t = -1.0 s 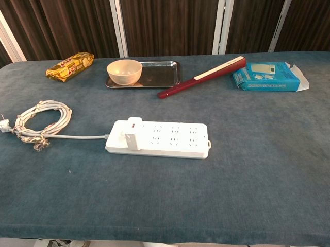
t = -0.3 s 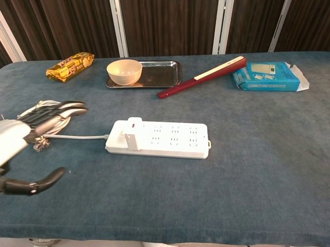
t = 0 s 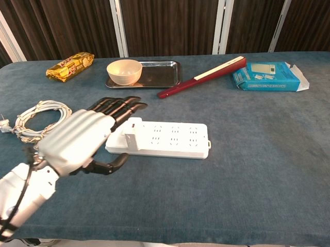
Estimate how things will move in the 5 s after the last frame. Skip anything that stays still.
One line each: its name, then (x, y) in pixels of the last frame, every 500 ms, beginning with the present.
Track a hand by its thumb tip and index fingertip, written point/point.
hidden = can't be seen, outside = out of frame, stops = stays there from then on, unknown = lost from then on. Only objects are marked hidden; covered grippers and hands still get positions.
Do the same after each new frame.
white power strip: (157, 139) (157, 139) (157, 139) (158, 140) (159, 140) (159, 143) (160, 146) (158, 151) stops
white charger plug: (134, 134) hidden hidden (135, 134) (136, 136) (135, 139) (135, 142) (132, 136) (106, 124) (62, 139) (44, 155)
left robot hand: (127, 154)/(147, 105) (144, 154)/(164, 110) (139, 154)/(156, 114) (140, 152)/(156, 117) (142, 152)/(154, 127) (141, 155)/(152, 132) (140, 158)/(152, 135) (137, 153)/(149, 129) (113, 140)/(126, 114) (69, 156)/(84, 122) (50, 172)/(69, 127)
right robot hand: outside outside outside outside outside (247, 154)/(210, 128) (218, 161)/(183, 141) (210, 168)/(175, 149) (220, 149)/(184, 126) (260, 112)/(223, 79) (298, 99)/(259, 60)

